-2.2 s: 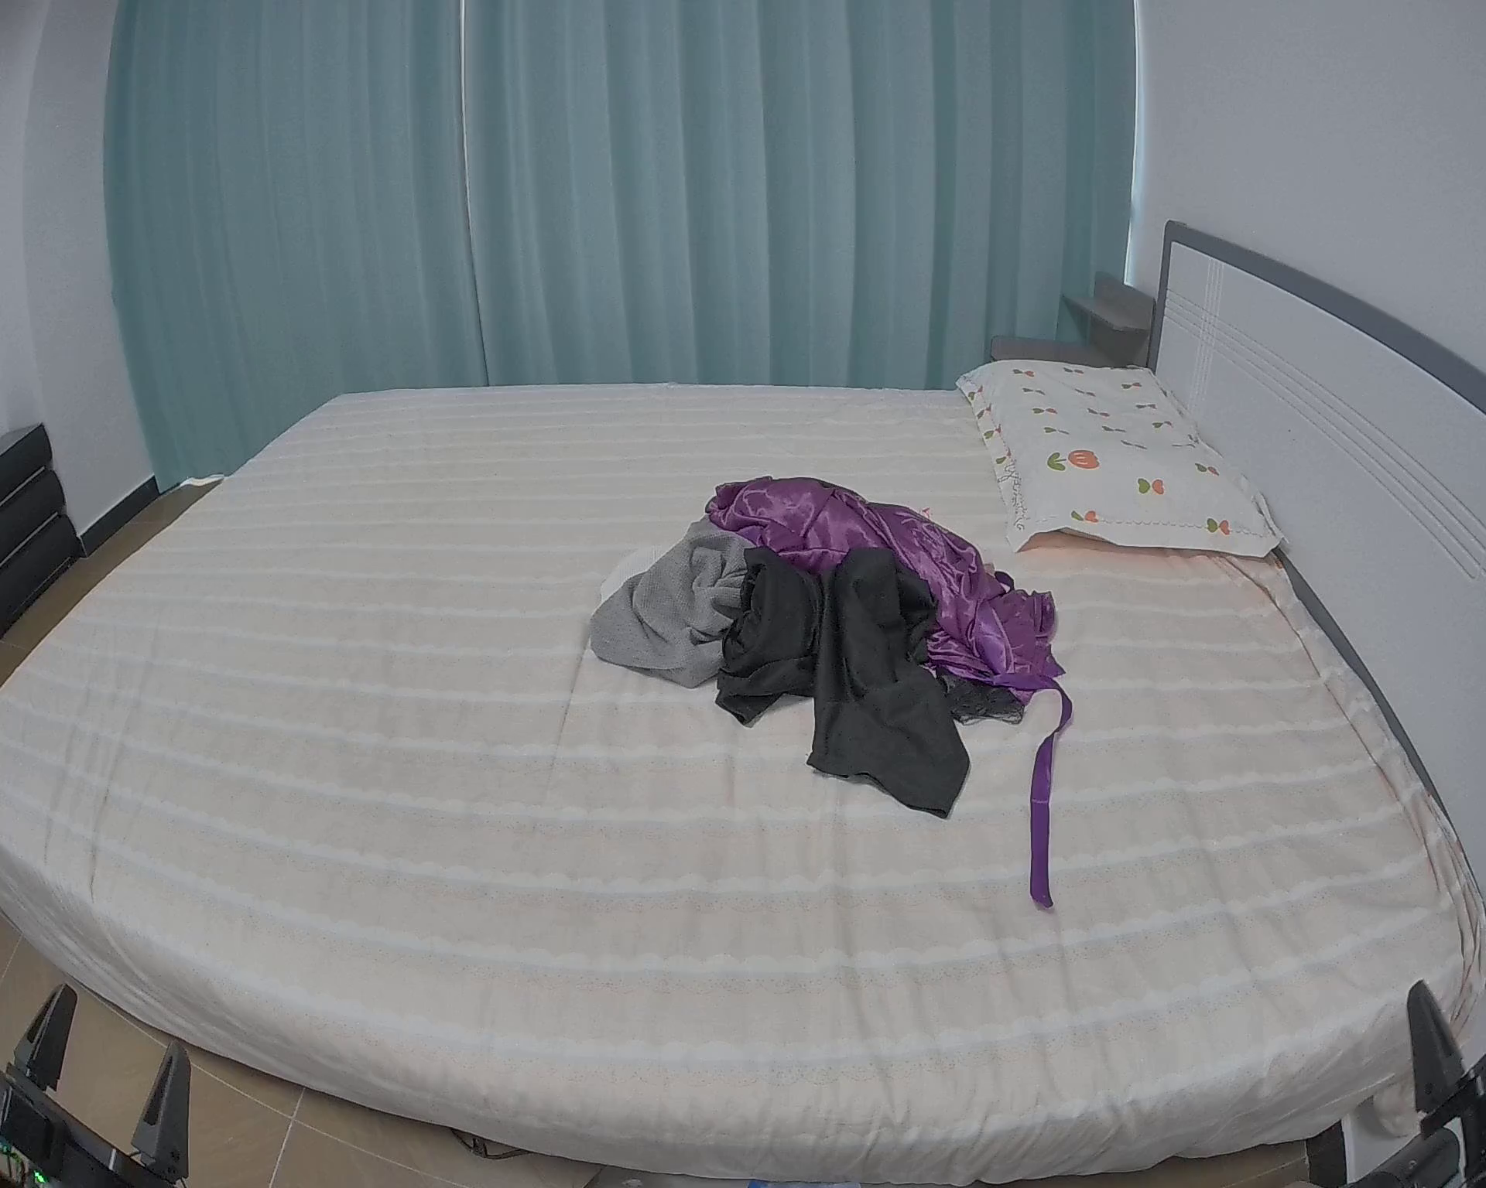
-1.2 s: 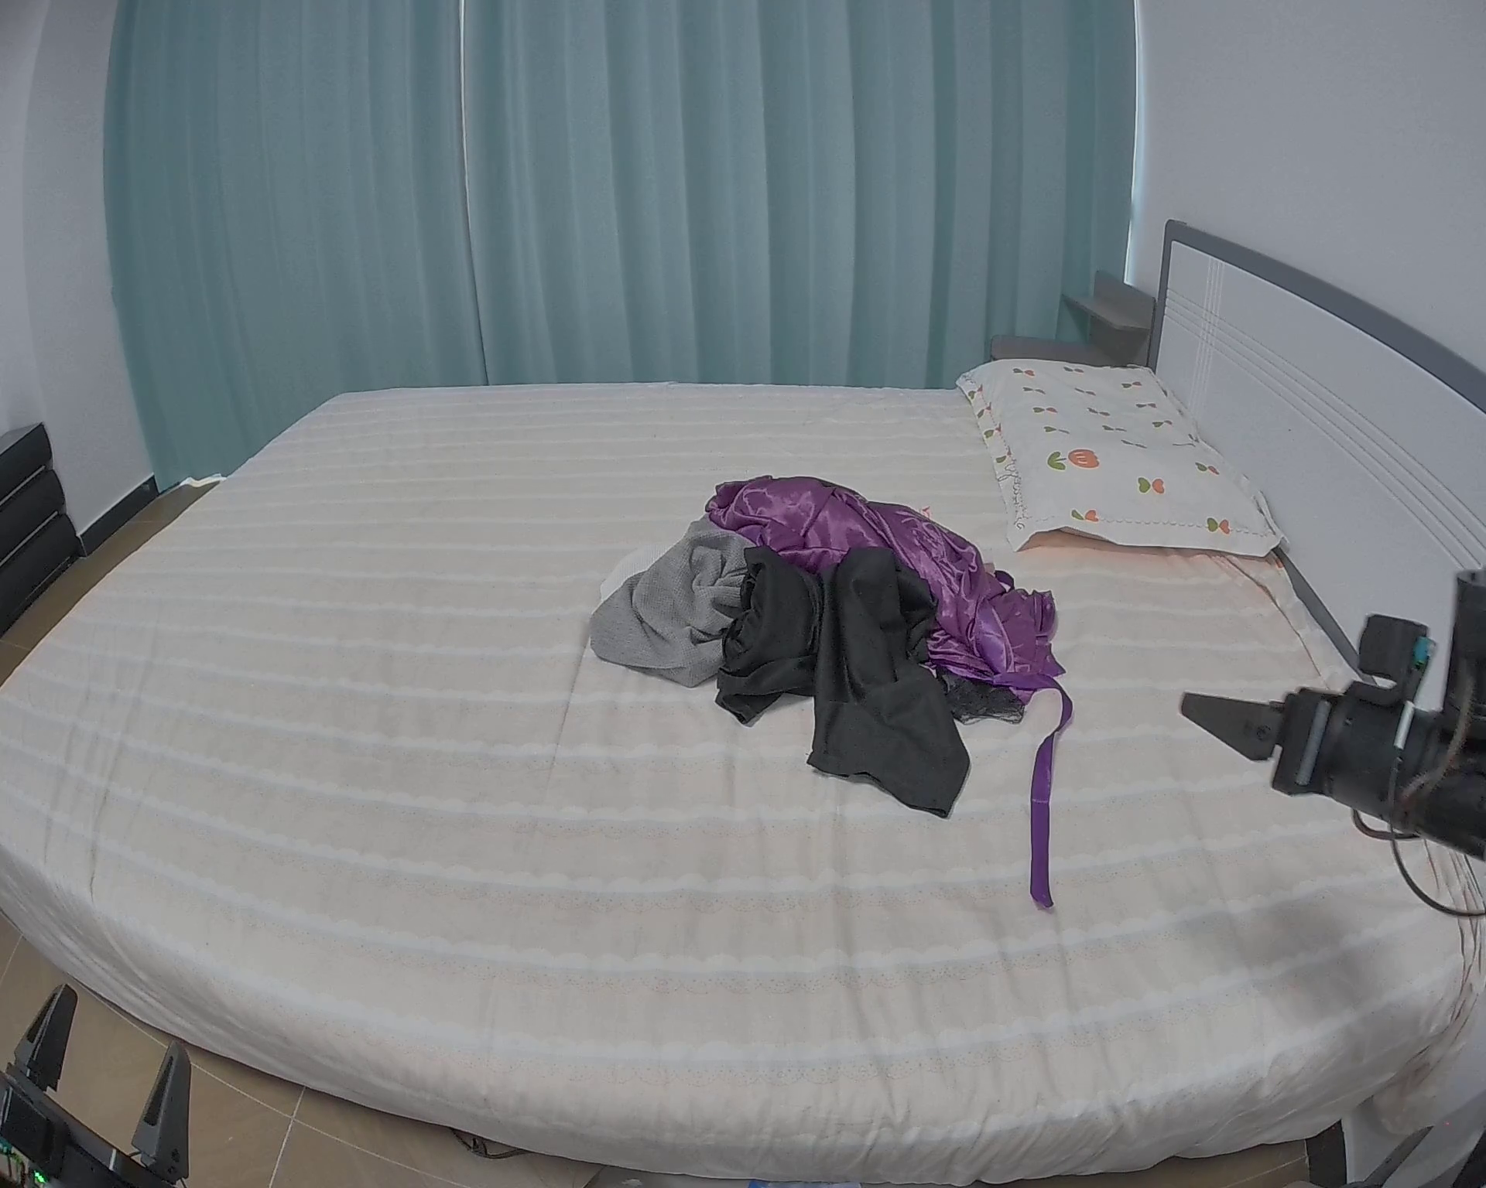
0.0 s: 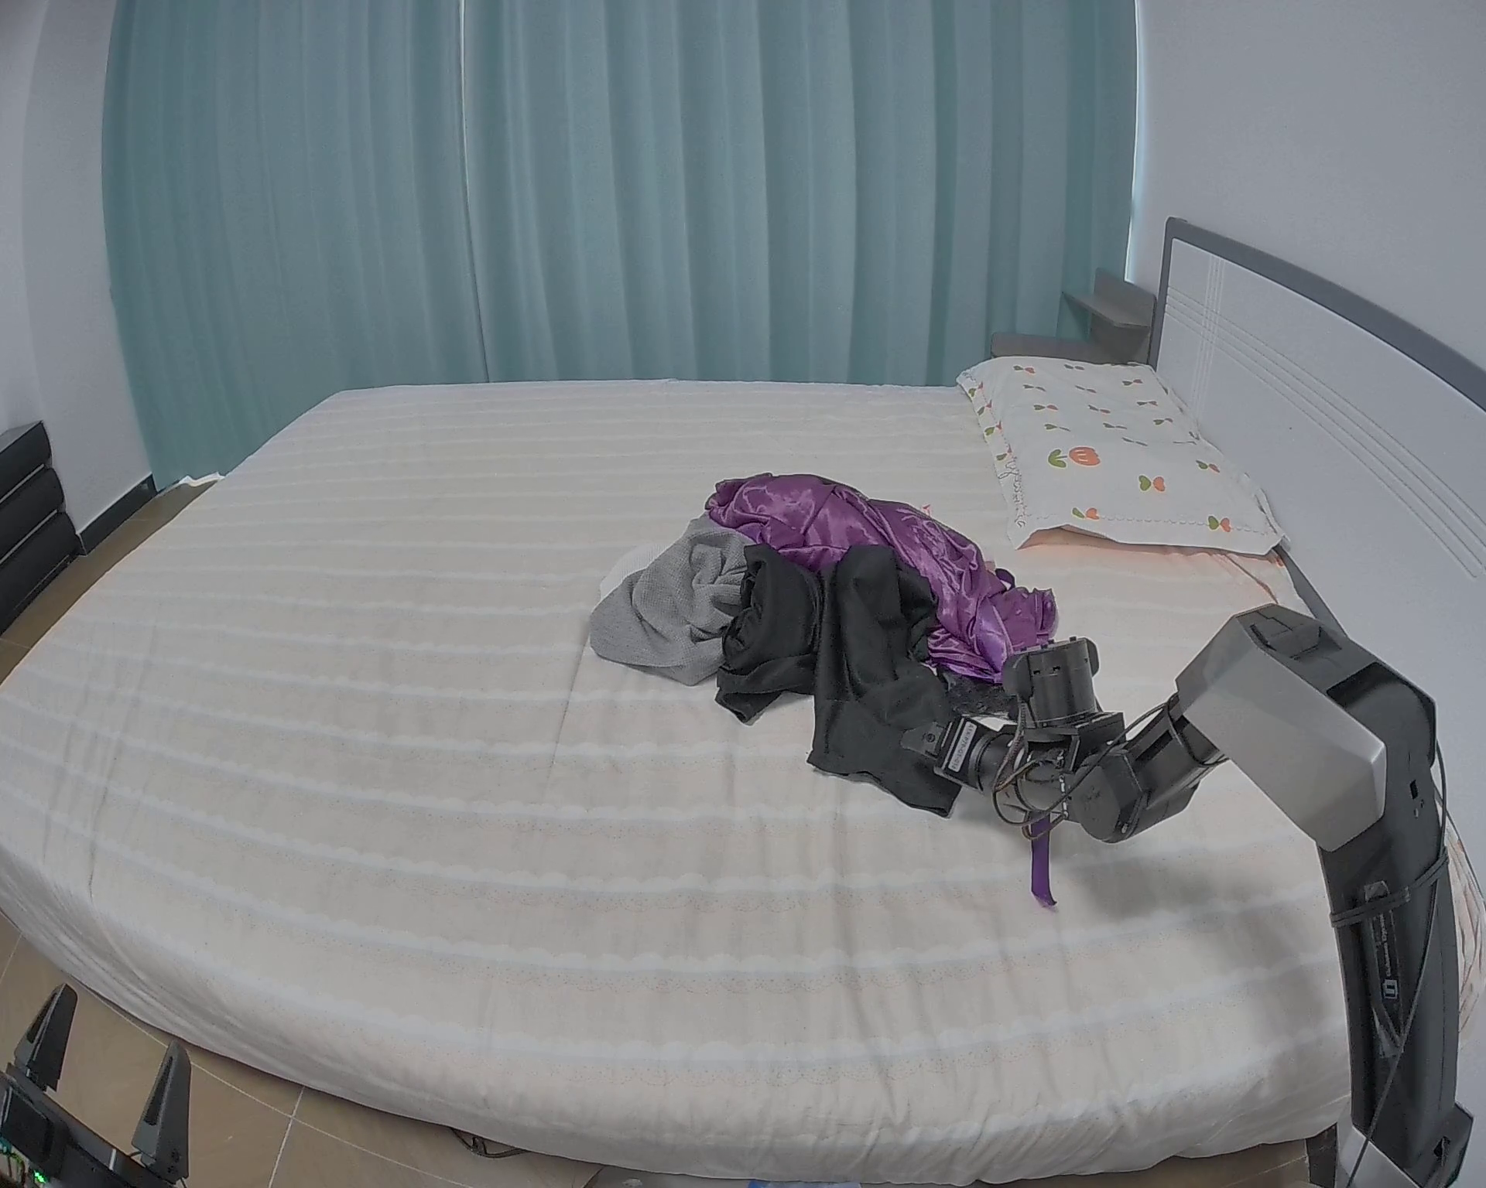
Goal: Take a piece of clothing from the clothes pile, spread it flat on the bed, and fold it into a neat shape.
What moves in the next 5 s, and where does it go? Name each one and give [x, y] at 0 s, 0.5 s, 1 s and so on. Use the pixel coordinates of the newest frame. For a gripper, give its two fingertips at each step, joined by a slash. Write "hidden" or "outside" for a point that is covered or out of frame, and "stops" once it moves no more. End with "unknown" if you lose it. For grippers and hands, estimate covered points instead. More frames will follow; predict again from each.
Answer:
black shirt: [850, 666] [850, 666] [862, 666] [873, 668] [878, 703] [906, 699] [935, 694] [953, 694] [956, 696] [962, 688] [969, 681]
robot's left gripper: [71, 989]/[175, 1045] [71, 989]/[175, 1045] [71, 989]/[175, 1045] [71, 989]/[176, 1045] [72, 989]/[177, 1046] [37, 952]/[137, 1016] [124, 862]/[224, 938] [364, 861]/[476, 923] [537, 869]/[653, 910] [649, 807]/[758, 834] [690, 774]/[793, 797]
robot's right gripper: [911, 742]/[987, 780] [870, 751]/[941, 781] [920, 767]/[924, 770] [962, 744]/[966, 748] [987, 660]/[992, 664] [1039, 557]/[1043, 561] [1050, 518]/[1054, 524] [1055, 510]/[1059, 515] [1068, 513]/[1071, 518] [1063, 495]/[1066, 500] [1072, 464]/[1075, 470]

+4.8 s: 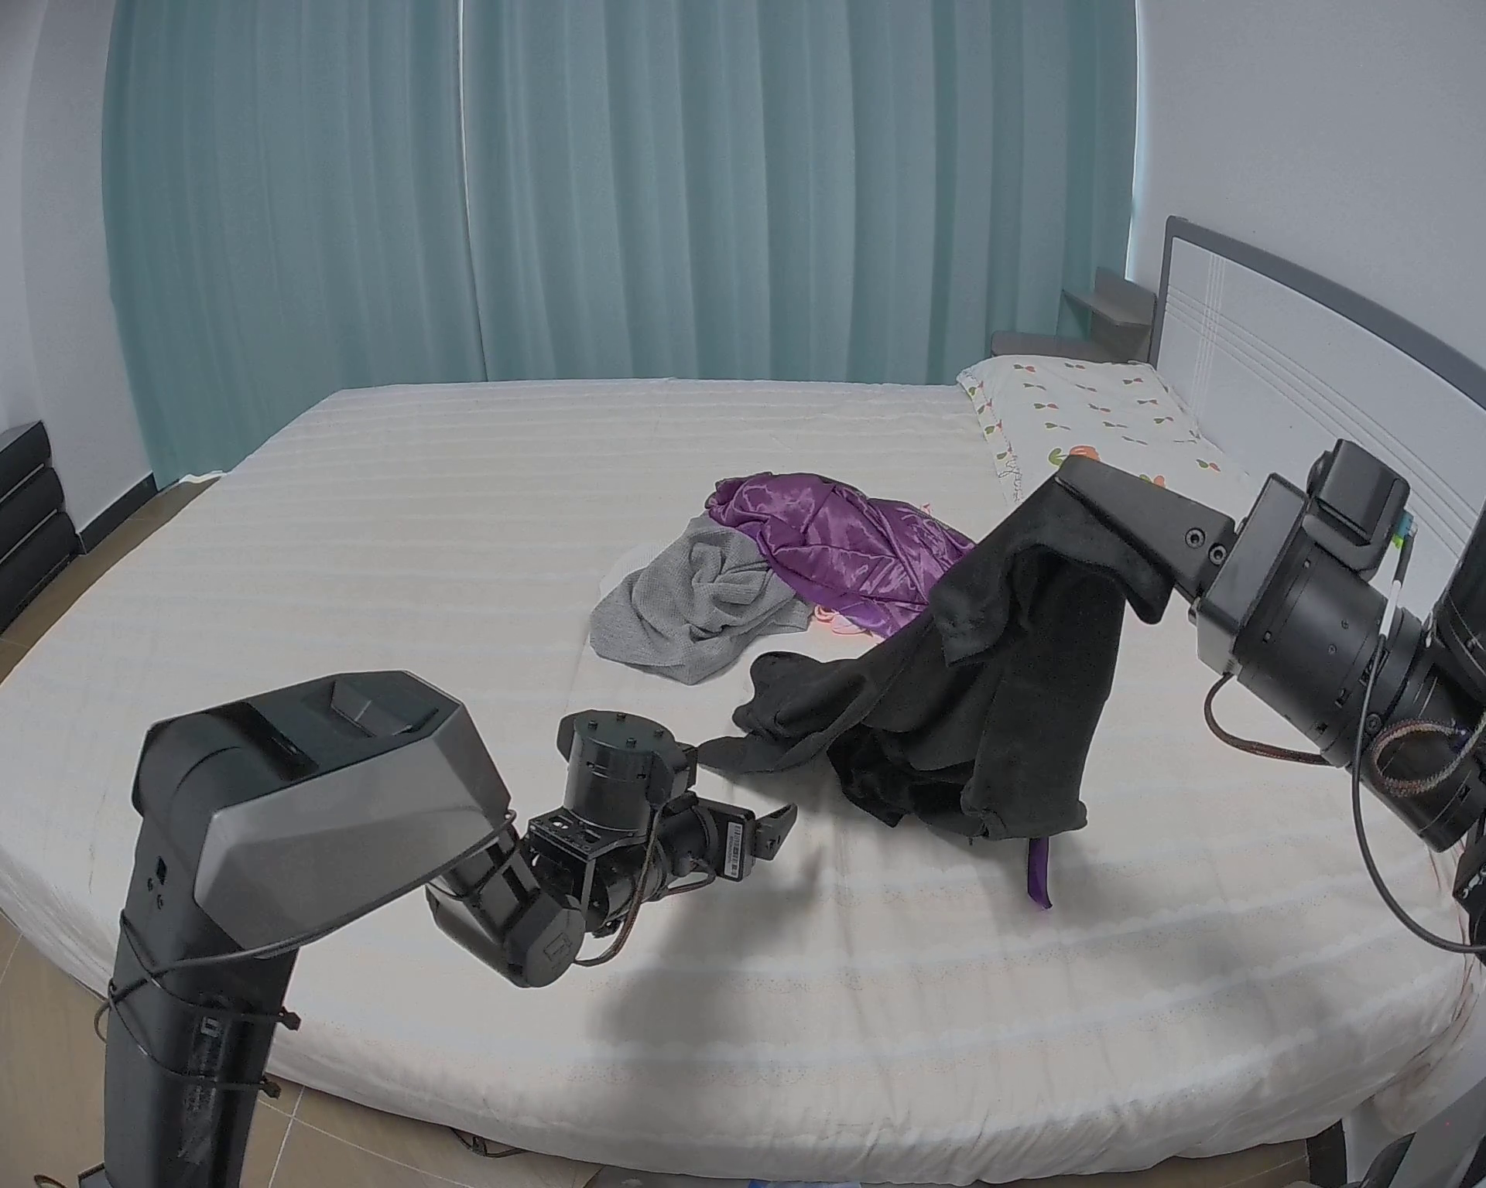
black shirt: [966, 682] [973, 680] [977, 698] [929, 738] [878, 657] [829, 800] [822, 820] [831, 806] [849, 791] [863, 784] [873, 789]
robot's left gripper: [680, 781]/[785, 806] [712, 770]/[788, 786] [732, 795]/[737, 796] [649, 732]/[656, 731] [533, 555]/[540, 552] [571, 706]/[577, 703] [577, 795]/[583, 792] [572, 783]/[578, 781] [570, 768]/[575, 765] [560, 751]/[565, 747] [553, 741]/[559, 737]
robot's right gripper: [1070, 472]/[1073, 477] [1082, 461]/[1085, 467] [1097, 482]/[1100, 487] [1068, 484]/[1072, 489] [1088, 334]/[1091, 339] [1019, 609]/[1022, 613] [1011, 689]/[1015, 692] [1010, 702]/[1015, 705] [1018, 680]/[1022, 683] [1032, 649]/[1036, 653] [1041, 635]/[1044, 639]

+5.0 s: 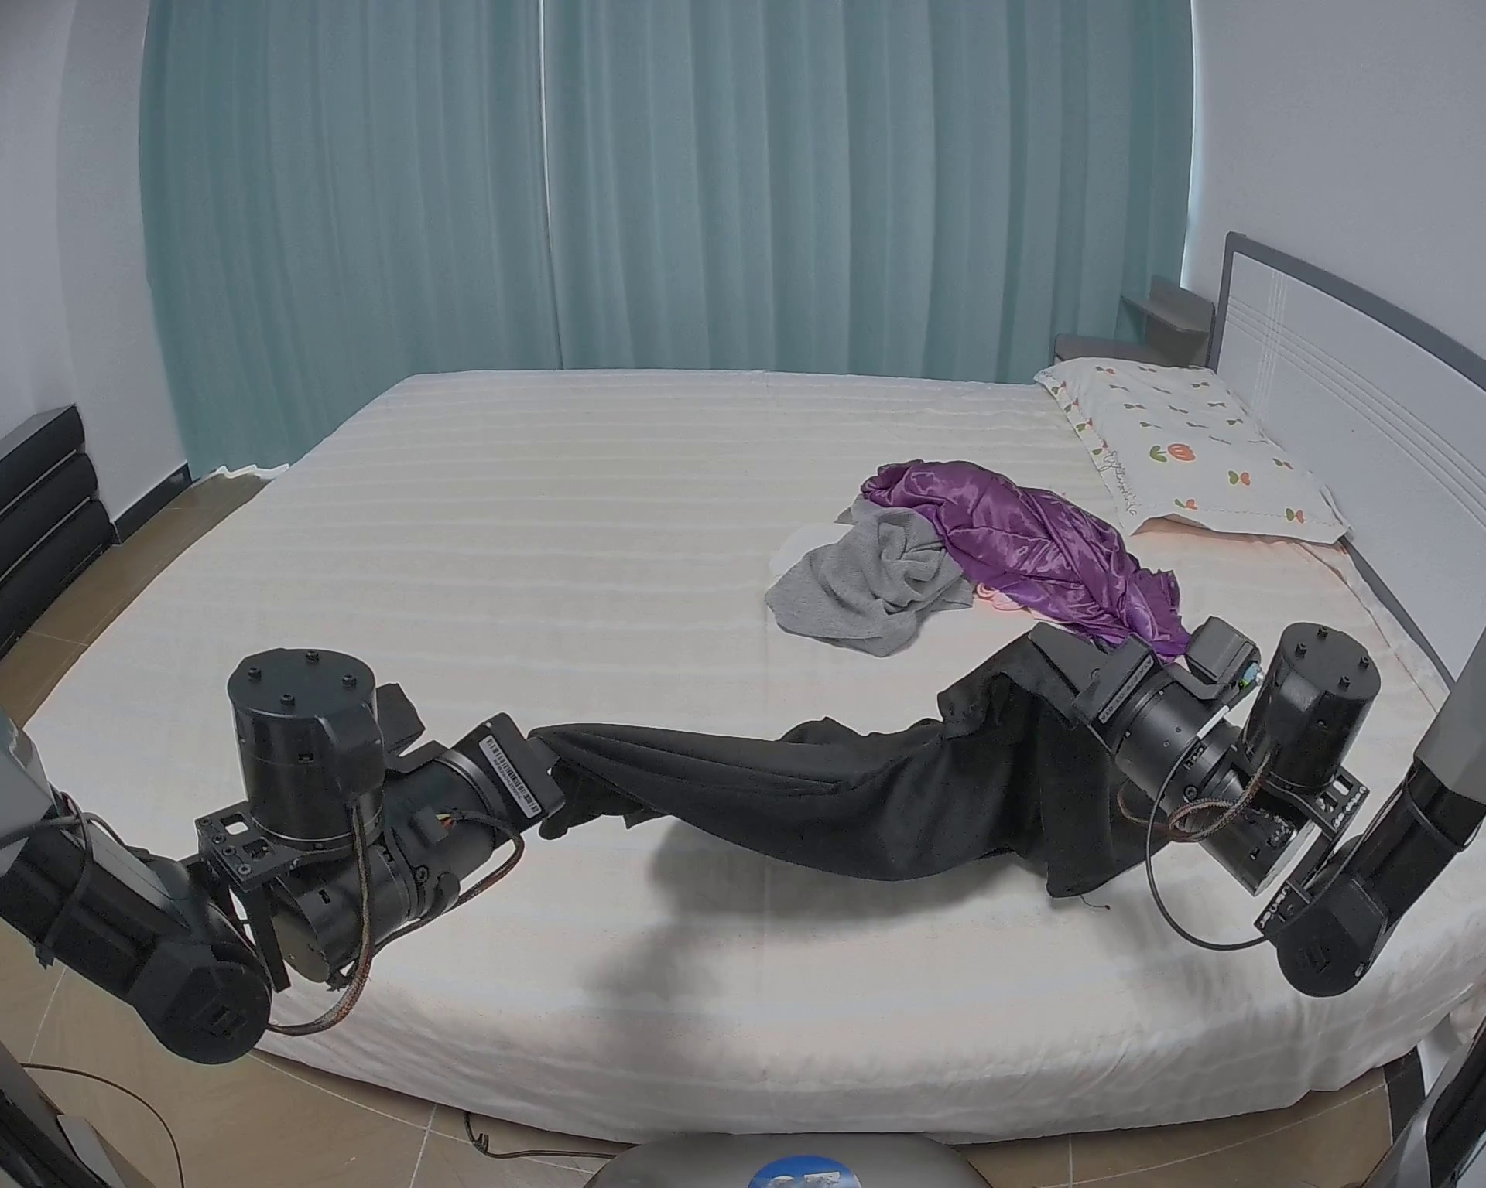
black shirt: [873, 789] [883, 793] [892, 798] [894, 798] [894, 792] [894, 787] [854, 660] [850, 689] [837, 771] [836, 823] [836, 844]
robot's left gripper: [553, 741]/[559, 737] [551, 741]/[557, 737] [549, 737]/[555, 733] [543, 733]/[548, 729] [530, 767]/[535, 763] [453, 744]/[459, 741] [401, 511]/[407, 505] [518, 484]/[525, 480] [579, 548]/[584, 545] [606, 640]/[611, 636] [555, 669]/[631, 611]
robot's right gripper: [1041, 635]/[1044, 639] [1046, 633]/[1049, 638] [1048, 631]/[1052, 635] [1053, 632]/[1056, 636] [1086, 669]/[1089, 673] [1209, 574]/[1211, 578] [1266, 296]/[1268, 304] [1145, 337]/[1149, 343] [1066, 448]/[1071, 452] [1038, 556]/[1053, 567] [1027, 552]/[1088, 610]

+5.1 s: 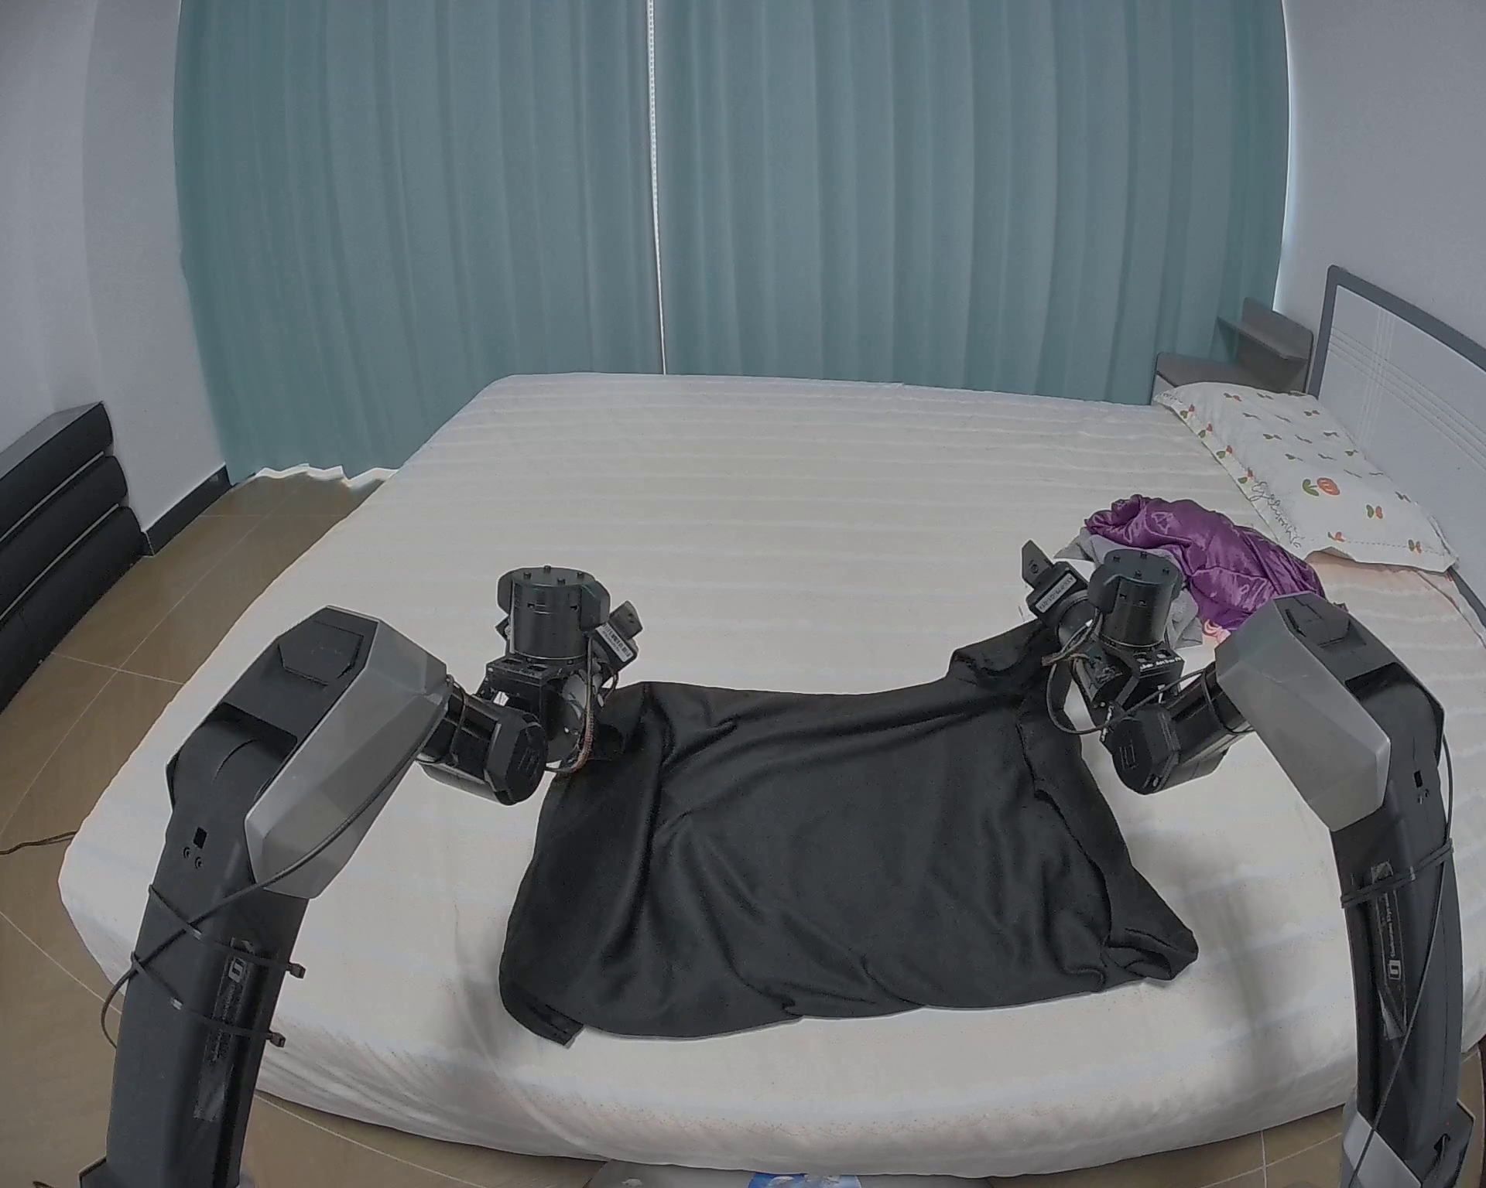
black shirt: [836, 847] [836, 850] [836, 852] [836, 852] [836, 852] [836, 835] [836, 819] [807, 825] [778, 831] stops
robot's left gripper: [549, 668]/[623, 609] [524, 727]/[600, 670] [477, 773]/[558, 706] [461, 881]/[544, 810] [469, 933]/[548, 858] [468, 933]/[546, 859] [472, 932]/[547, 853] [475, 938]/[553, 862] [455, 973]/[542, 909] [455, 954]/[536, 890] [493, 907]/[497, 903]
robot's right gripper: [1035, 553]/[1095, 612] [1047, 597]/[1105, 656] [1087, 674]/[1147, 732] [1129, 765]/[1182, 821] [1127, 796]/[1177, 855] [1118, 807]/[1169, 863] [1118, 807]/[1169, 863] [1119, 808]/[1170, 865] [1117, 812]/[1169, 868] [1114, 818]/[1166, 874] [1107, 830]/[1160, 885]

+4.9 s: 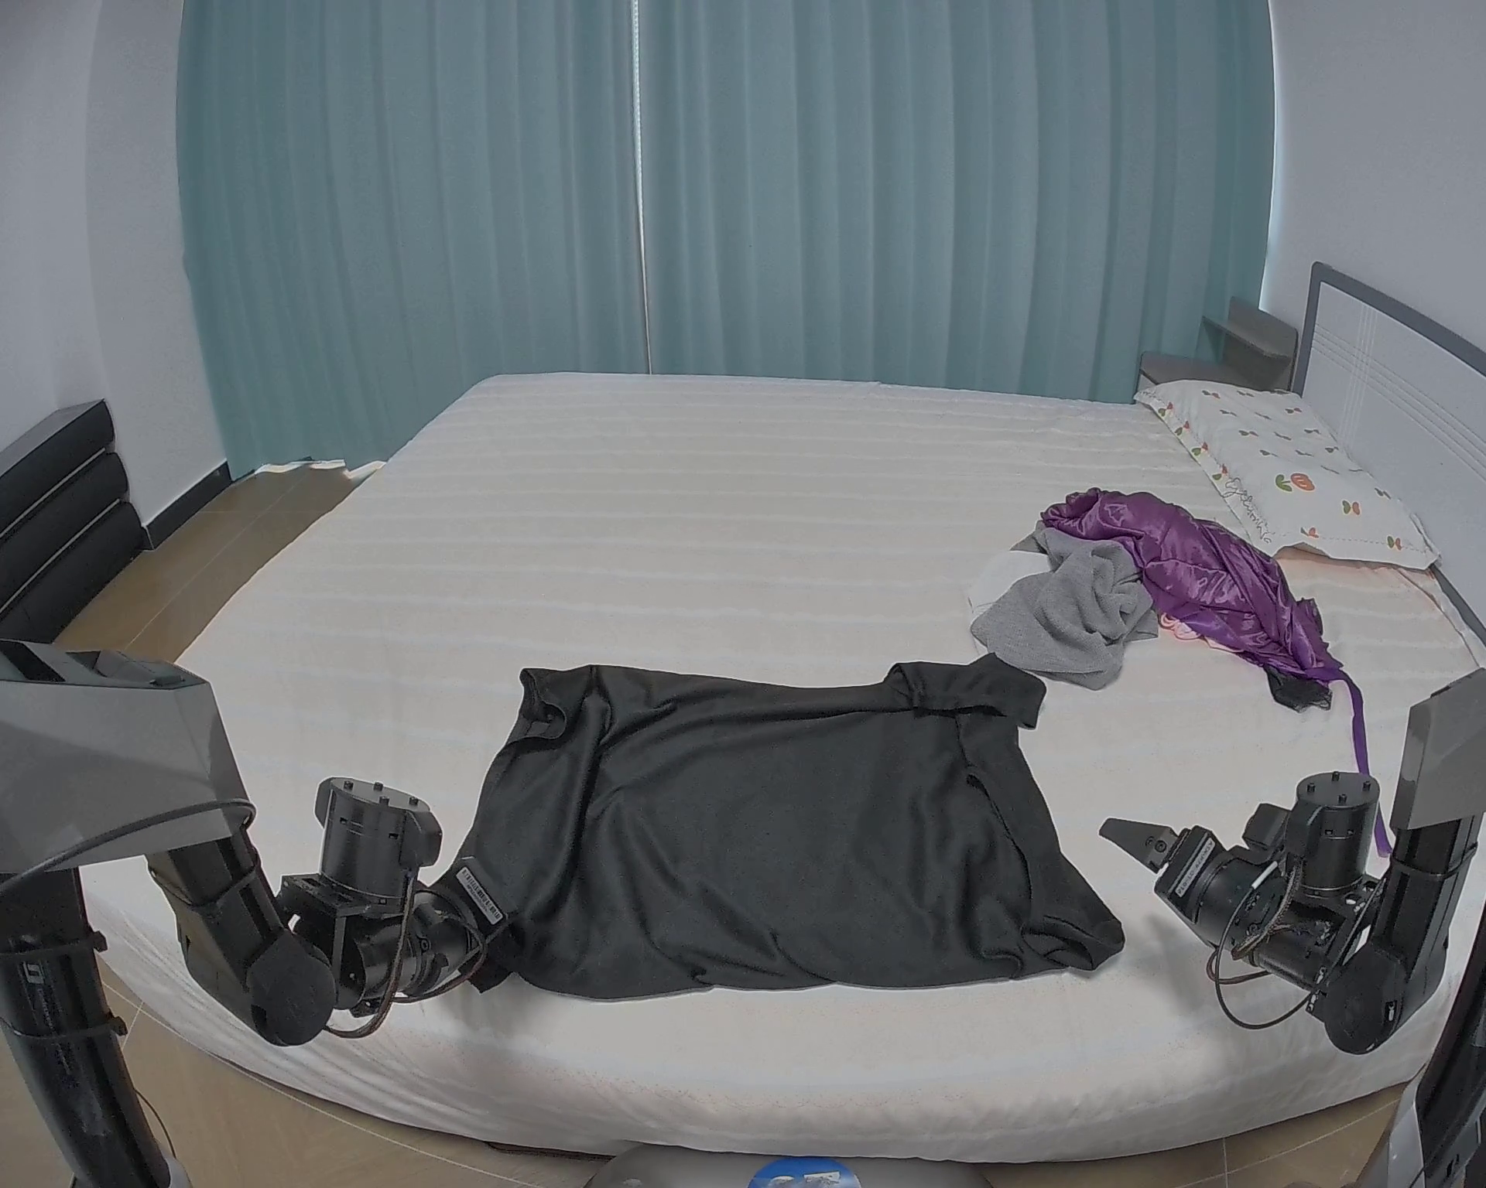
robot's left gripper: [493, 912]/[500, 906] [484, 856]/[489, 852] [498, 796]/[502, 792] [508, 754]/[512, 750] [514, 743]/[518, 739] [475, 766]/[535, 693] [461, 851]/[522, 778] [443, 880]/[510, 813] [471, 867]/[478, 860] [437, 923]/[441, 919] [395, 960]/[416, 945]
robot's right gripper: [1107, 829]/[1161, 884] [1107, 829]/[1161, 884] [1107, 829]/[1160, 884] [1107, 829]/[1160, 884] [1106, 829]/[1158, 886] [1104, 835]/[1155, 892] [1101, 839]/[1153, 896] [1097, 846]/[1149, 902] [1092, 851]/[1145, 906] stops

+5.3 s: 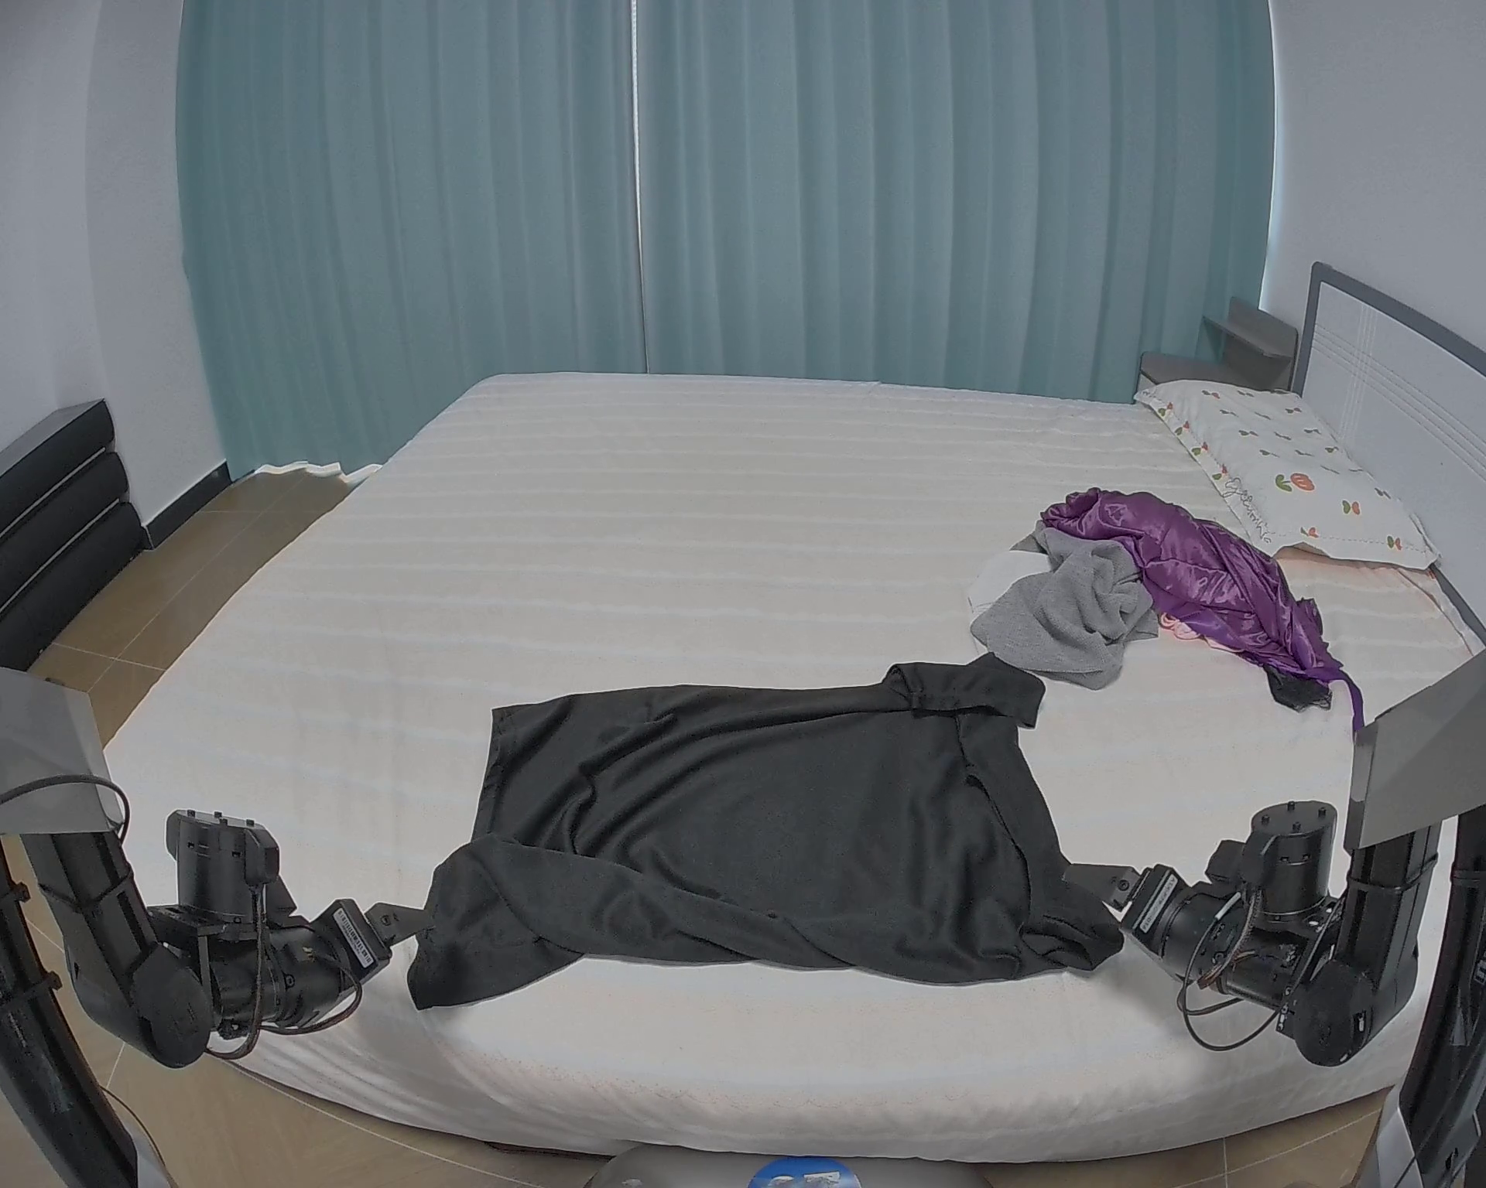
robot's right gripper: [1073, 873]/[1129, 925] [1077, 924]/[1088, 933] [1126, 848]/[1128, 851] [1149, 881]/[1152, 884] [1141, 907]/[1192, 939] [1073, 870]/[1139, 904] [1064, 896]/[1112, 906] [1147, 896]/[1151, 897] [1112, 815]/[1173, 854] [981, 741]/[1040, 802] [942, 732]/[1004, 792]

